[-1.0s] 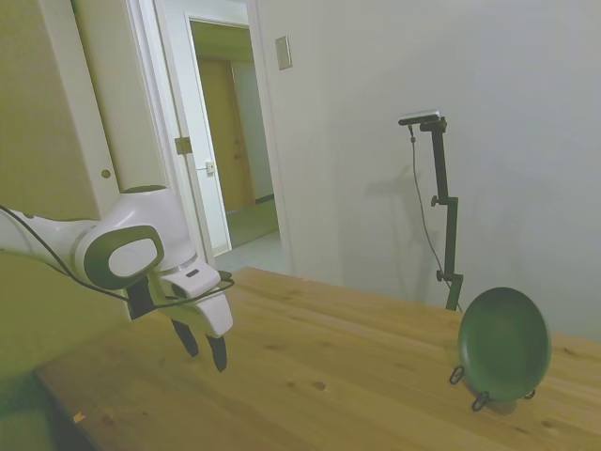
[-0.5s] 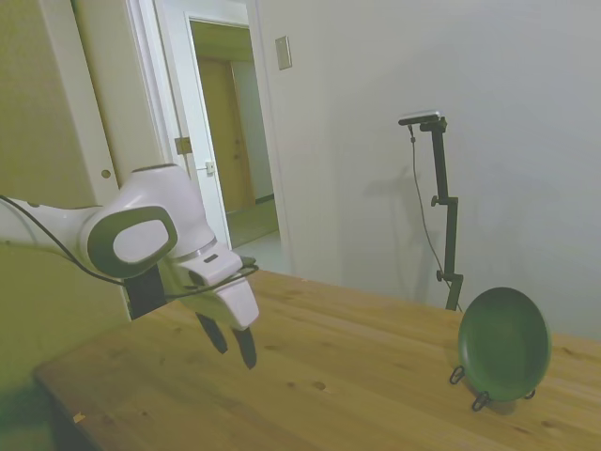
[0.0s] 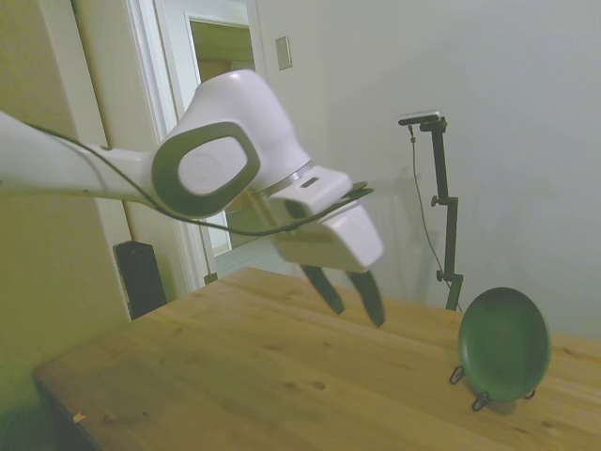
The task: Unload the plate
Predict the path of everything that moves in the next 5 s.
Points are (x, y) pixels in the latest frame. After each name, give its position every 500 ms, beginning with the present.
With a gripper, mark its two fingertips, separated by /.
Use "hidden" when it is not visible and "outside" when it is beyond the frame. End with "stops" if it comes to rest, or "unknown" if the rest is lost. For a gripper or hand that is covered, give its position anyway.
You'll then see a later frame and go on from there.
green plate: (504, 344) (504, 344) (504, 344) (504, 344) (504, 344) (504, 344) (504, 344) (504, 344) (507, 339) (478, 307) (426, 258)
gripper: (361, 325)/(326, 313) (482, 306)/(433, 295) (549, 318)/(487, 308) (569, 305)/(510, 299) (584, 308)/(524, 305) (581, 314)/(525, 312) (567, 309)/(512, 309) (573, 314)/(528, 317) (561, 320)/(543, 321) (547, 304)/(546, 304) (471, 246)/(471, 246)

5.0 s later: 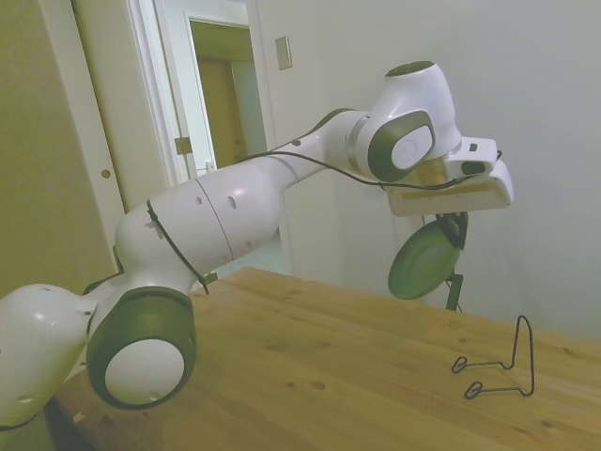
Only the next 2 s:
green plate: (426, 258) (392, 285) (398, 328) (398, 331) (398, 334)
gripper: (471, 246)/(471, 246) (423, 276)/(423, 276) (431, 334)/(431, 334) (433, 339)/(433, 339) (431, 308)/(420, 302)

